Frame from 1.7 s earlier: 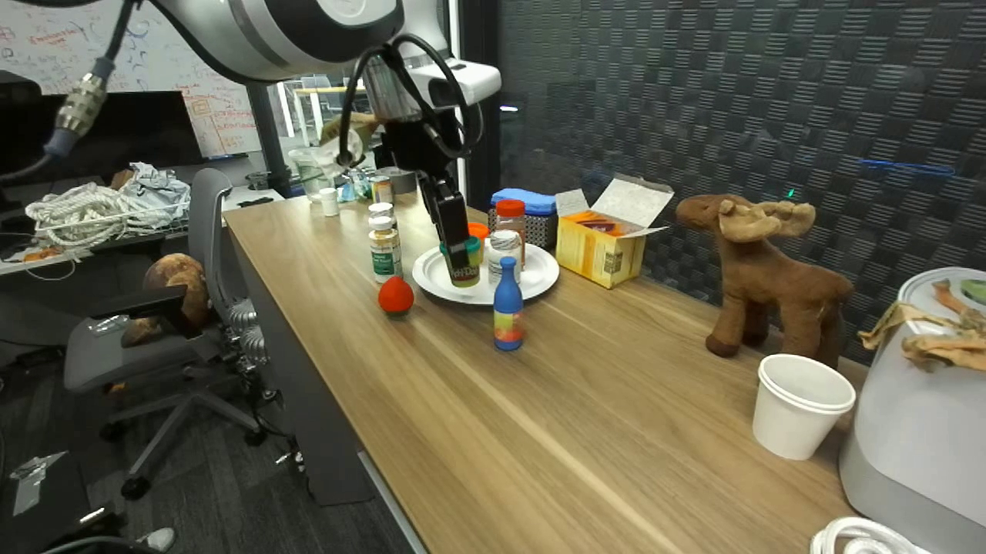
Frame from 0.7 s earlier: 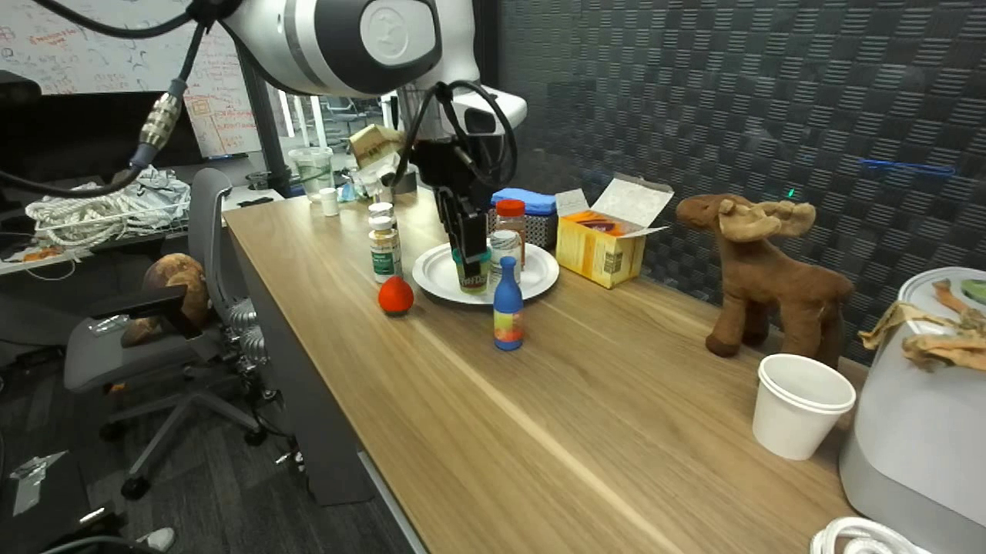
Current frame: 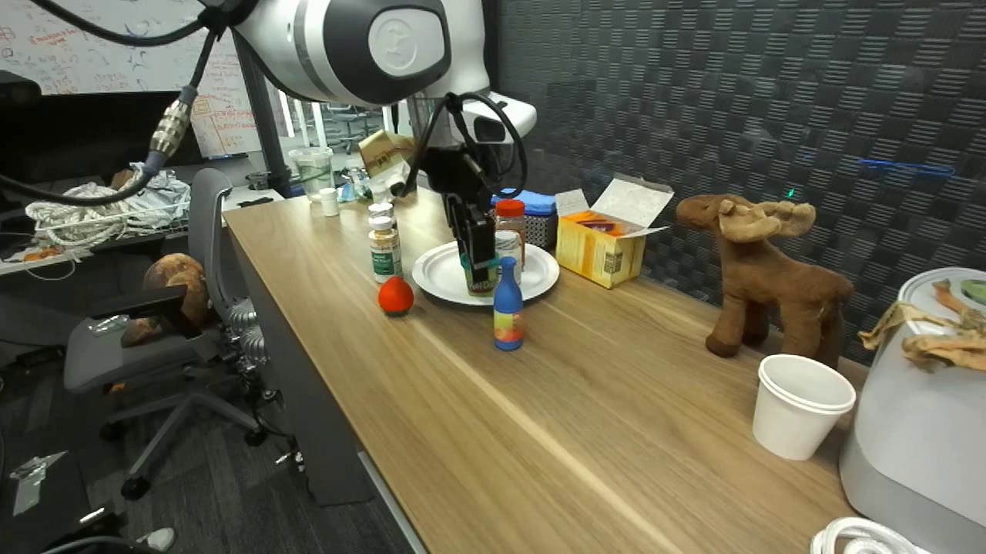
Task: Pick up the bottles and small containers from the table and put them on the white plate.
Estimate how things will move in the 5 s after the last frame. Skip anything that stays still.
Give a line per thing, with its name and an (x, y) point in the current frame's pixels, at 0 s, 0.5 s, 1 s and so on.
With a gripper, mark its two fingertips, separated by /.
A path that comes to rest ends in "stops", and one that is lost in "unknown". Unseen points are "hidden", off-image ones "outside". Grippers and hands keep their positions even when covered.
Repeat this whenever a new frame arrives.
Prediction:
small tub with teal lid: (479, 272) (491, 273) (498, 274) stops
gripper: (480, 280)/(468, 263) (496, 283)/(484, 265) (501, 281)/(485, 260) (484, 239)/(457, 220) (413, 197)/(395, 180) (404, 236)/(386, 216) (402, 231)/(383, 213) (402, 226)/(385, 208) (397, 230)/(382, 214) (391, 234)/(386, 228) (398, 220)/(393, 215)

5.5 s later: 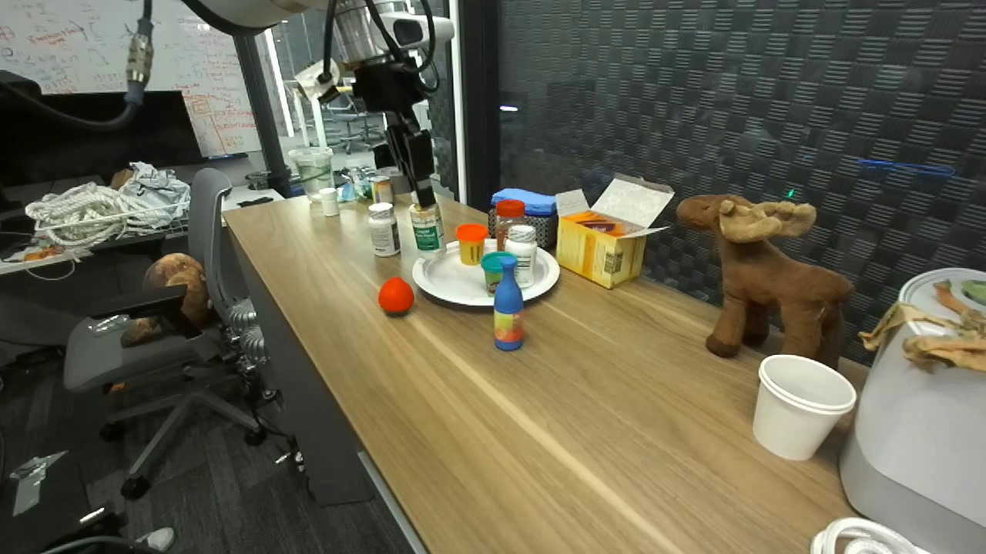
pill bottle with green label: (427, 225) (452, 227) (464, 250) (465, 261) stops
gripper: (429, 204)/(423, 200) (456, 202)/(449, 198) (467, 227)/(459, 224) (469, 243)/(461, 239) (470, 243)/(460, 238) (451, 193)/(429, 189) (414, 181)/(391, 174) (394, 194)/(367, 181) (392, 205)/(363, 191) (394, 216)/(365, 201) (392, 216)/(377, 209)

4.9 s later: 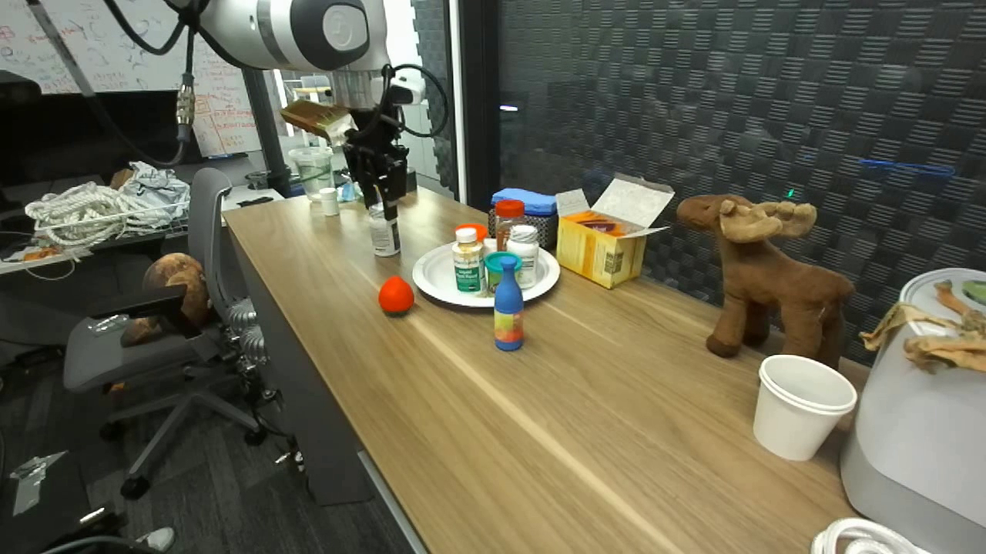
white bottle with dark-striped label: (384, 229) (398, 218) (427, 208) (444, 209) (452, 207) (466, 198) (475, 191) (468, 198) (466, 216) (467, 231) (470, 239)
gripper: (392, 217)/(373, 208) (398, 209)/(384, 202) (436, 185)/(422, 180) (452, 196)/(440, 190) (454, 196)/(442, 189) (470, 173)/(459, 166) (478, 175)/(467, 168) (469, 181)/(458, 173) (465, 203)/(454, 194) (472, 215)/(460, 206) (472, 230)/(460, 220)

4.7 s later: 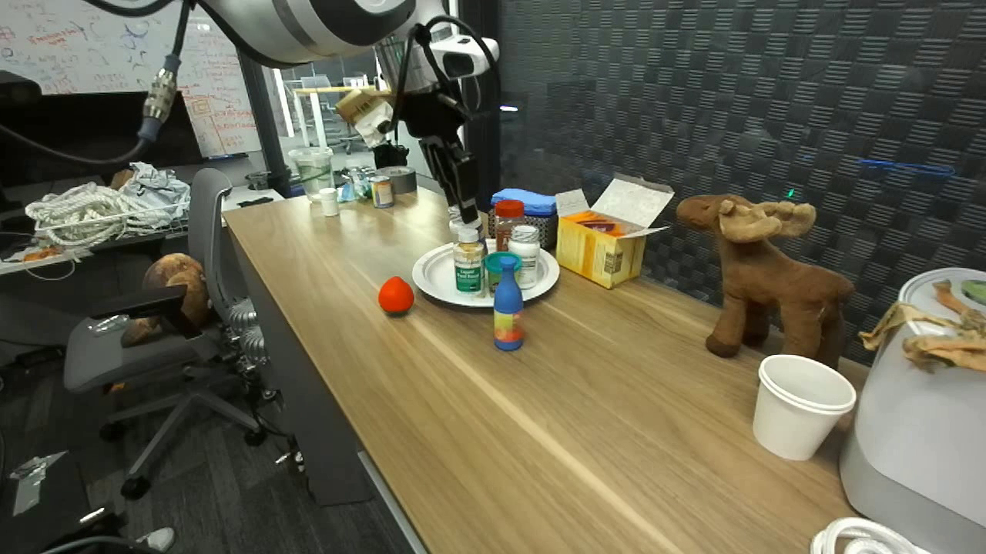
blue toy bottle: (507, 306) (507, 306) (507, 306) (507, 306) (507, 306) (507, 306) (507, 306) (507, 306) (506, 294) (486, 271) (453, 243)
gripper: (471, 219)/(459, 210) (475, 232)/(462, 222) (489, 219)/(461, 202) (491, 187)/(463, 175) (519, 224)/(495, 204) (534, 261)/(515, 229) (524, 280)/(510, 244) (521, 286)/(515, 269) (515, 274)/(512, 266) (503, 213)/(499, 210) (436, 160)/(431, 159)

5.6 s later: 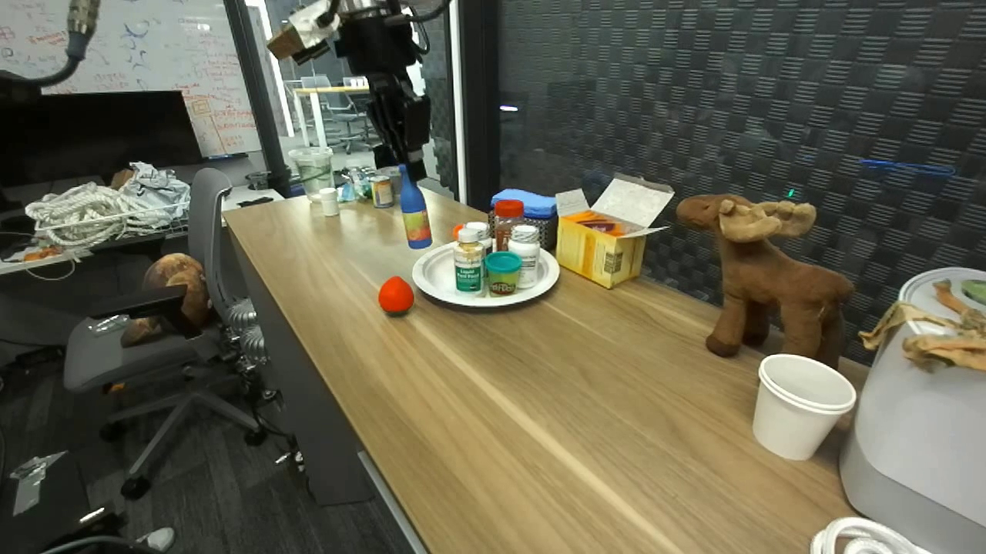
blue toy bottle: (413, 209) (428, 228) (438, 237) (444, 239) stops
gripper: (420, 178)/(413, 177) (432, 205)/(425, 203) (440, 212)/(433, 211) (447, 215)/(438, 214) (460, 216)/(430, 211) (456, 196)/(421, 191) (421, 216)/(398, 207) (406, 300)/(386, 281) (419, 314)/(396, 293) (411, 317)/(396, 303) (402, 297)/(390, 287)

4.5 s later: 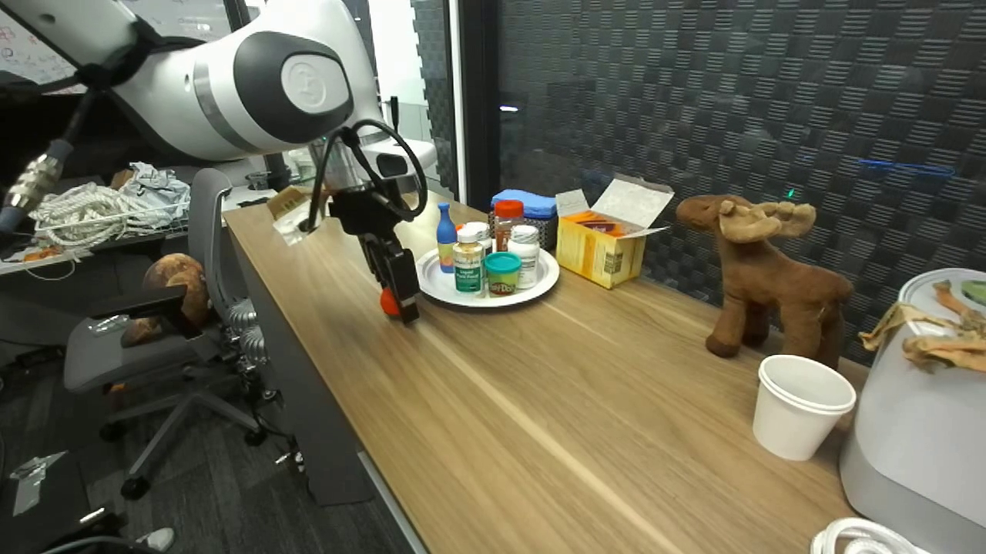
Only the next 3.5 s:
red toy tomato: (397, 299) (390, 284) (398, 262) (417, 263) (438, 267) stops
gripper: (411, 318)/(396, 303) (402, 300)/(391, 290) (408, 275)/(395, 266) (435, 266)/(422, 257) (445, 260)/(419, 244) (434, 229)/(406, 218) (404, 163)/(378, 163) (385, 125)/(360, 131)

